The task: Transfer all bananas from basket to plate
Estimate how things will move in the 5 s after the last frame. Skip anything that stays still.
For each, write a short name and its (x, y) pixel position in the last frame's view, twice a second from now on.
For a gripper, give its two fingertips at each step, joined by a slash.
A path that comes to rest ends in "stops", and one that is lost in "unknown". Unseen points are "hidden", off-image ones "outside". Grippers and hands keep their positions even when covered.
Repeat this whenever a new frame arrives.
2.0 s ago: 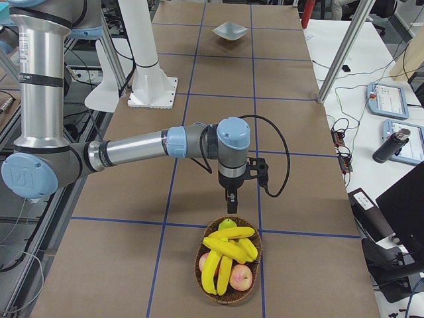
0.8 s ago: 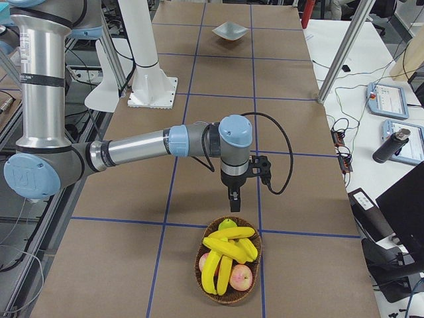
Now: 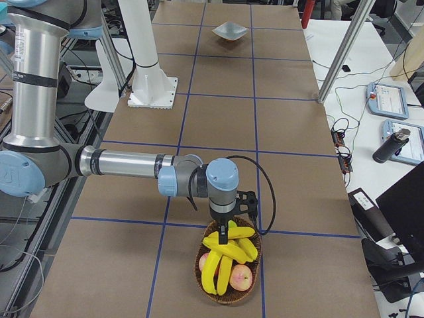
curved yellow banana: (226, 249) (227, 249) (229, 249) (231, 247) (241, 238) (262, 214) (291, 176) (291, 141) (285, 106) (277, 78) (264, 62)
robot's left gripper: outside outside outside outside outside outside outside outside outside (254, 11)/(256, 8) (248, 25)/(254, 22)
robot's right gripper: (222, 216)/(223, 240) (216, 228)/(216, 253) (212, 235)/(211, 255) (214, 238)/(213, 249) (221, 232)/(221, 243) (241, 216)/(242, 227) (271, 177)/(275, 186) (278, 138)/(283, 146) (272, 104)/(278, 110) (262, 85)/(268, 89) (250, 72)/(256, 73)

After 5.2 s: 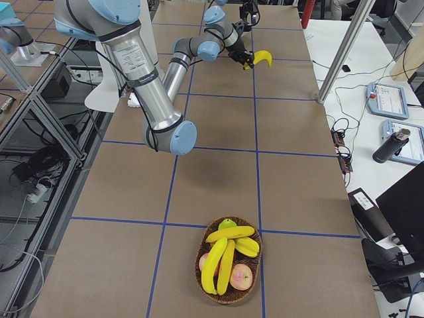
curved yellow banana: (260, 57) (251, 49) (247, 46) (243, 44) (242, 42) (242, 42) (241, 41) (240, 39) (236, 36) (232, 33) (229, 29)
robot's left gripper: (246, 29)/(253, 26) (242, 36)/(251, 34) (241, 40)/(251, 38) (243, 43)/(253, 42) (243, 45)/(251, 43) (244, 45)/(249, 44) (244, 44)/(249, 43) (243, 39)/(247, 38) (238, 34)/(241, 33) (237, 32)/(240, 31) (234, 29)/(237, 28)
robot's right gripper: (247, 67)/(253, 68) (239, 60)/(244, 60) (234, 57)/(239, 56) (231, 55)/(236, 55) (230, 54)/(235, 53) (230, 53)/(235, 52) (226, 49)/(236, 52) (240, 57)/(251, 63) (265, 81)/(277, 90) (272, 95)/(286, 105) (284, 118)/(300, 129)

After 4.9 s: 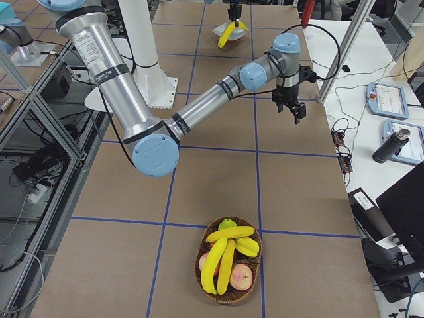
curved yellow banana: (229, 30) (227, 22) (225, 18) (225, 16) (227, 17) (230, 18) (232, 18) (232, 19) (231, 19) (238, 27) (235, 30)
robot's left gripper: (235, 30)/(237, 29) (233, 22)/(234, 22) (231, 16)/(231, 16) (232, 17)/(230, 18) (234, 18)/(233, 19) (237, 18)/(235, 20) stops
robot's right gripper: (281, 111)/(296, 122) (289, 149)/(306, 163) (283, 178)/(297, 198) (277, 187)/(291, 207) (277, 188)/(290, 208) (274, 196)/(286, 217) stops

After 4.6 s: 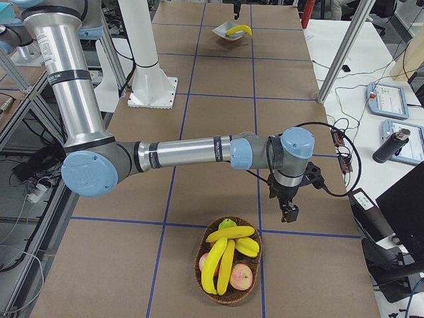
curved yellow banana: (240, 29) (233, 30) (229, 30) stops
robot's left gripper: (238, 20)/(236, 22) (239, 19)/(237, 21) (242, 17)/(239, 20) (246, 16)/(242, 18) stops
robot's right gripper: (273, 198)/(284, 220) (273, 198)/(284, 220) (271, 199)/(282, 221) (261, 210)/(270, 233) (250, 221)/(256, 245) (235, 227)/(246, 250) (220, 233)/(235, 255) (213, 246)/(231, 265) (208, 247)/(225, 266) (206, 250)/(223, 268) (210, 253)/(226, 268)

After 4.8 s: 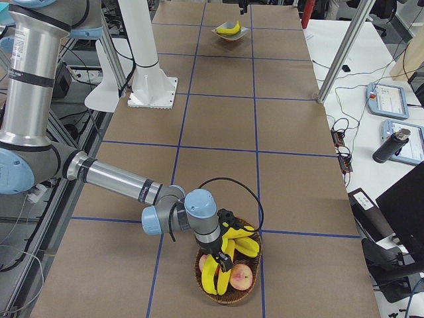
large yellow banana: (211, 266) (211, 264) (212, 263) (213, 261) (217, 256) (225, 251) (226, 251) (231, 244) (241, 229) (251, 206) (259, 167)
long straight yellow banana: (226, 267) (226, 267) (226, 267) (227, 267) (227, 269) (234, 273) (232, 286) (229, 292) stops
robot's right gripper: (208, 254)/(225, 270) (211, 251)/(226, 266) (212, 252)/(224, 263) (215, 250)/(223, 257) (220, 244)/(228, 251) (227, 238)/(236, 245) (230, 238)/(238, 246) (226, 240)/(235, 248) (236, 227)/(245, 235) (262, 197)/(268, 207) (274, 157)/(277, 167)

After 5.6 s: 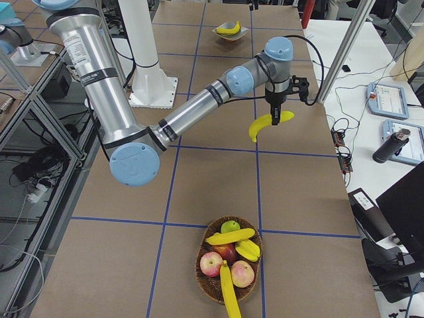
large yellow banana: (268, 121) (262, 89) (258, 73) (254, 59) (250, 47) (249, 44) (247, 42) (246, 39) (244, 37) stops
robot's left gripper: (257, 12)/(252, 13) (264, 18)/(258, 19) (263, 20)/(257, 21) (258, 25)/(251, 26) (250, 34)/(242, 36) (243, 37)/(234, 38) (241, 39)/(232, 40) stops
robot's right gripper: (274, 115)/(274, 123) (269, 86)/(267, 93) (261, 67)/(257, 74) (255, 58)/(251, 64) (259, 47)/(254, 52) (262, 41)/(257, 45) (260, 38)/(255, 42) (254, 40)/(249, 44) (251, 38)/(246, 42) (251, 38)/(246, 41) (252, 33)/(244, 40)

